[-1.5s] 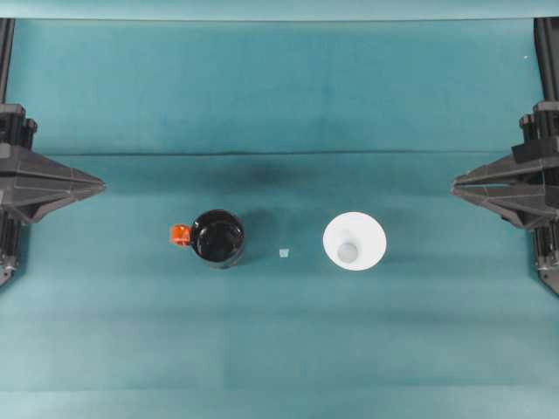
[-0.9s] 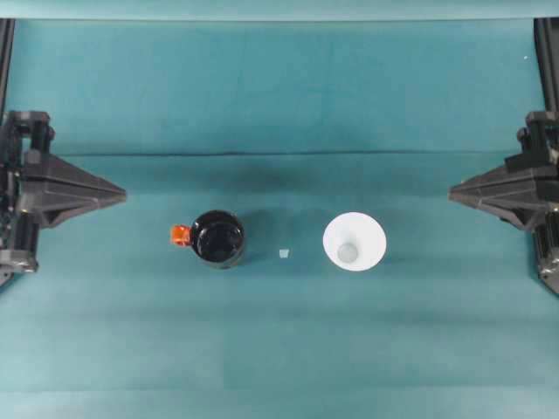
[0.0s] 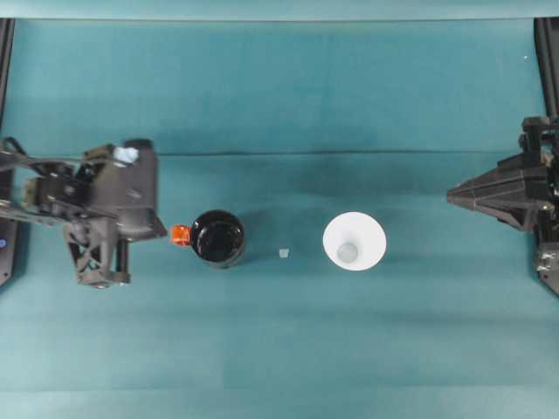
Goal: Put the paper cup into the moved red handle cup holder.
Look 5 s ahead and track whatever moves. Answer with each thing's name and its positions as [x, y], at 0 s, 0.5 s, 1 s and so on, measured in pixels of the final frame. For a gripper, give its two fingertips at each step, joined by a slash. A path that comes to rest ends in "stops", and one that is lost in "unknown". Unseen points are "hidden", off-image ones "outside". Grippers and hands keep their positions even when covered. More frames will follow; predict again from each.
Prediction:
black cup holder with red handle: [215, 238] [215, 238] [215, 238] [215, 238] [216, 238] [219, 241] [242, 242] [270, 242] [288, 240] stops
robot's left gripper: [168, 234]/[168, 234] [170, 237]/[170, 239] [173, 211]/[168, 266] [189, 210]/[185, 263] [196, 213]/[192, 264] [196, 236]/[195, 250] [220, 233]/[218, 248] [256, 236]/[255, 250] [266, 237]/[265, 251] [263, 238]/[262, 252] [267, 220]/[264, 270]

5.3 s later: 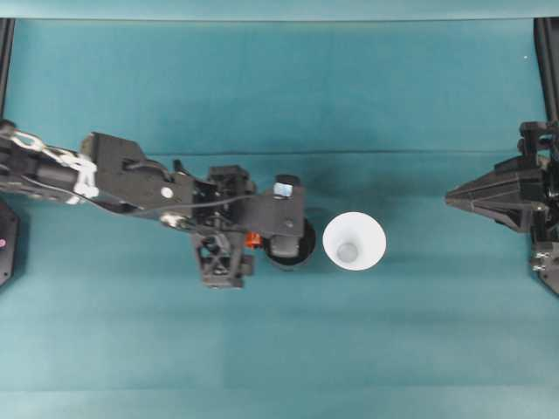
white paper cup: [354, 241] [354, 241] [354, 241] [354, 241] [354, 241] [350, 236] [341, 223] [333, 210] [318, 216] [303, 226] [289, 234]
robot's left gripper: [259, 219]/[255, 270] [213, 195]/[208, 252] [190, 201]/[183, 259] [188, 202]/[180, 260] [185, 203]/[178, 261] stops
robot's right gripper: [452, 197]/[452, 197] [452, 201]/[452, 200] [451, 202]/[451, 201] [409, 222]/[426, 182] [363, 235]/[390, 190] [352, 237]/[373, 204] [355, 226]/[355, 226] [347, 196]/[347, 196] [303, 197]/[303, 197] [291, 215]/[291, 215] [294, 218]/[294, 217]

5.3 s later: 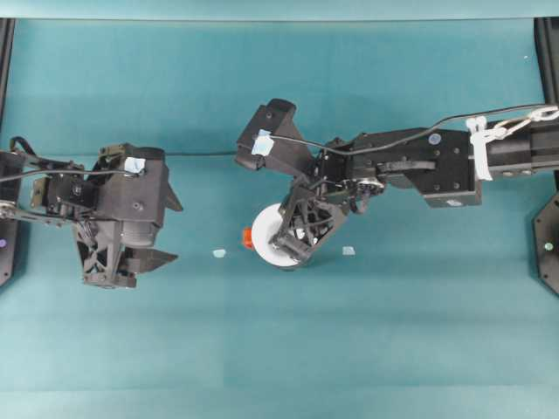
robot's right gripper: [286, 218]/[288, 214] [272, 241]/[300, 192] [271, 230]/[299, 179] [307, 220]/[332, 163] [355, 237]/[364, 171] [367, 240]/[375, 174] [367, 240]/[375, 175] stops

